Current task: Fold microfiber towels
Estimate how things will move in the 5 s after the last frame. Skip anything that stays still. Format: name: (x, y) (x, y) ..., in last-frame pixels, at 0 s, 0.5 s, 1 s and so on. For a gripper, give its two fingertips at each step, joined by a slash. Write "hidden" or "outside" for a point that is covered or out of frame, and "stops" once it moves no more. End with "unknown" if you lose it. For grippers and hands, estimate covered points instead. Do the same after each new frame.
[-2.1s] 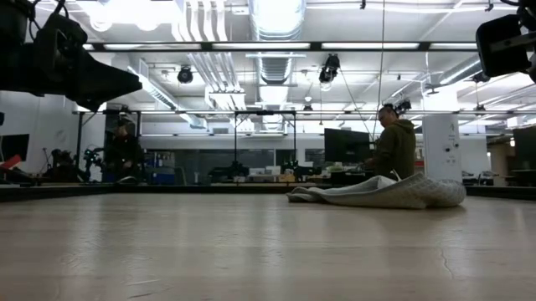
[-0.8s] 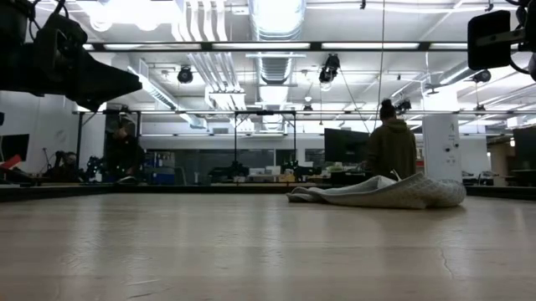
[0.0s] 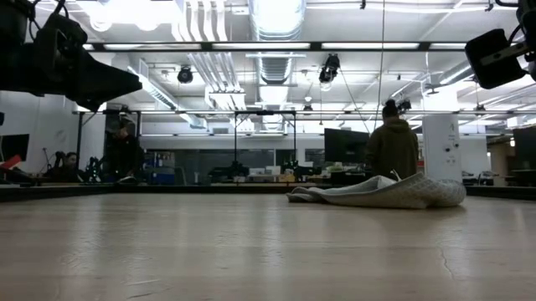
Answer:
robot's right gripper: outside outside outside outside outside outside outside/(494, 0) (422, 39)/(421, 40) (400, 71)/(399, 72) stops

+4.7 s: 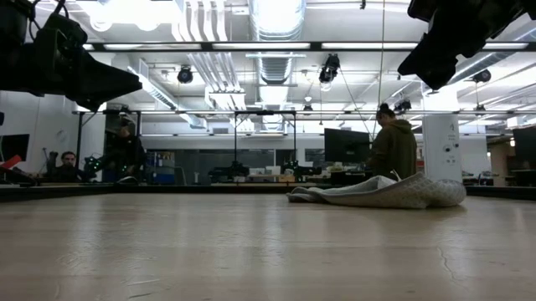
robot's right gripper: (401, 71)/(401, 72) (406, 73)/(405, 74) (407, 88)/(406, 89) (416, 104)/(415, 107) (423, 124)/(423, 129) (432, 138)/(429, 143) (432, 158)/(430, 163) (438, 177)/(436, 182) (442, 183)/(440, 188) (436, 180)/(434, 183) (427, 171)/(427, 171)

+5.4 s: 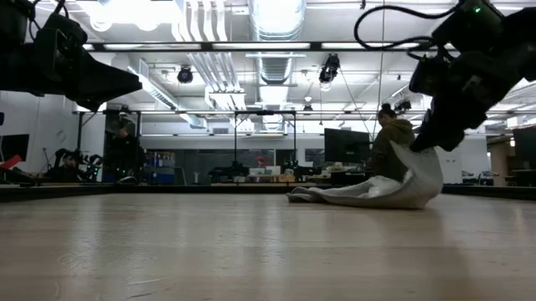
light grey microfiber towel: (390, 186) (385, 169) (382, 157) (390, 151) (392, 148) (392, 148) (392, 151) (390, 150) (387, 145) (387, 142) (389, 140)
robot's left gripper: (142, 95)/(139, 90) (142, 95)/(139, 90) (142, 95)/(139, 90) (142, 95)/(139, 90) (142, 95)/(139, 90) (143, 83)/(141, 76) (144, 100)/(142, 93) (169, 100)/(168, 93) (215, 144)/(219, 141) (264, 158)/(270, 153) (278, 163)/(282, 155)
robot's right gripper: (411, 149)/(411, 149) (401, 117)/(401, 117) (403, 93)/(403, 93) (415, 79)/(415, 79) (416, 70)/(416, 70) (415, 71)/(415, 71) (412, 78)/(412, 78) (399, 73)/(399, 73) (402, 68)/(402, 68) (404, 63)/(404, 63) (408, 60)/(408, 60)

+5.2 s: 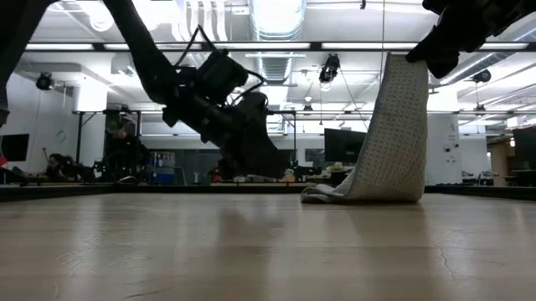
robot's left gripper: (281, 174)/(286, 165) (292, 187)/(299, 176) (296, 185)/(305, 173) (293, 188)/(302, 179) (291, 190)/(298, 183) (295, 206)/(303, 197) (300, 202)/(307, 194) (302, 201)/(303, 200) (315, 187)/(321, 180) (302, 198)/(313, 187) (305, 195)/(311, 187)
robot's right gripper: (408, 60)/(408, 60) (403, 50)/(403, 50) (403, 50)/(403, 50) (402, 48)/(402, 48) (402, 48)/(402, 48) (401, 46)/(401, 46) stops

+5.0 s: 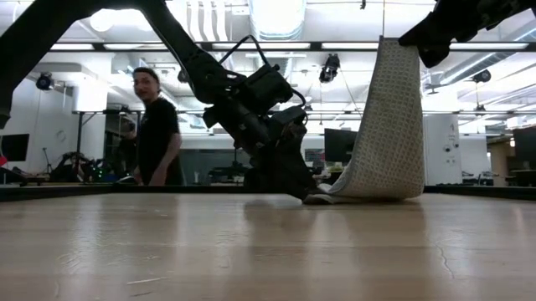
robot's left gripper: (305, 196)/(311, 187) (307, 192)/(307, 192) (305, 196)/(307, 193) (303, 182)/(309, 174) (292, 181)/(298, 178) (289, 187)/(293, 185) (293, 188)/(298, 184) (294, 187)/(300, 183) (294, 206)/(301, 201) (299, 201)/(306, 196) (300, 200)/(303, 198)

